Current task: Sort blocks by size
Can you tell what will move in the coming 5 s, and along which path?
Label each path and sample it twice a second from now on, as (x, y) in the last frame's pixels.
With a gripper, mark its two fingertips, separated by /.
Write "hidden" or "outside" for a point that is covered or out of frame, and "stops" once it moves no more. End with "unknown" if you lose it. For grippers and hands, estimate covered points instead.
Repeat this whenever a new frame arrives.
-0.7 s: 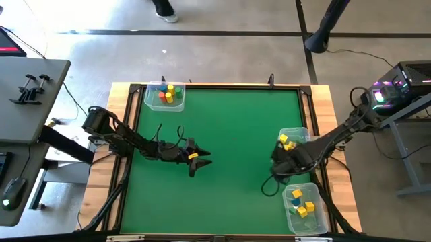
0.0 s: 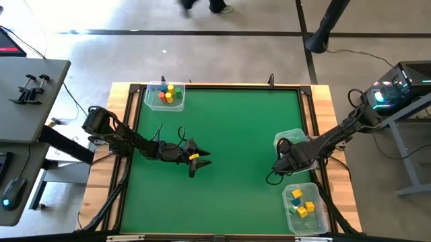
robot's left gripper: (210, 155)/(211, 162) (210, 153)/(212, 160) (210, 153)/(211, 161) (210, 153)/(211, 160) (210, 153)/(211, 160) (210, 153)/(211, 160) (212, 146)/(213, 154) (194, 127)/(195, 134) (182, 127)/(182, 136) (176, 130)/(175, 138) (170, 131)/(169, 141)
robot's right gripper: (295, 159)/(301, 152) (267, 152)/(272, 145) (263, 144)/(268, 137) (276, 133)/(283, 127) (277, 132)/(283, 125) (279, 146)/(282, 138) (280, 147)/(279, 138) (275, 151)/(273, 143) (272, 146)/(271, 139) stops

